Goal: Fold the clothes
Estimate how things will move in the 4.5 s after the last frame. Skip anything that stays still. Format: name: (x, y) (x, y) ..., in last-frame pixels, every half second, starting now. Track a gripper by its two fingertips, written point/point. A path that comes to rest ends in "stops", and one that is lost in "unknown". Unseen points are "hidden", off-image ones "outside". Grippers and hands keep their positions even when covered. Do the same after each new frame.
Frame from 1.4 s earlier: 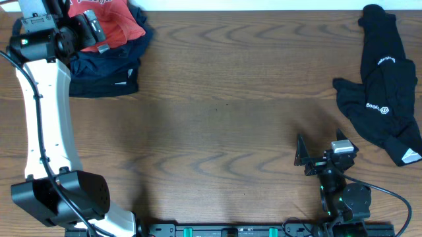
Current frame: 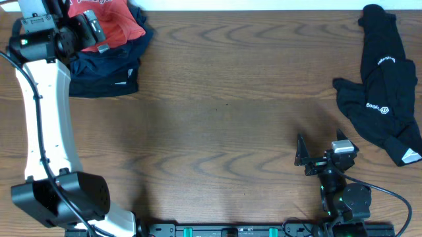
robot's left gripper: (58, 40)/(94, 27) (17, 52)/(66, 34) (48, 108)/(92, 94) (90, 126)/(126, 119) (99, 131)/(135, 126) (102, 130)/(138, 127) (104, 136)/(139, 131) stops

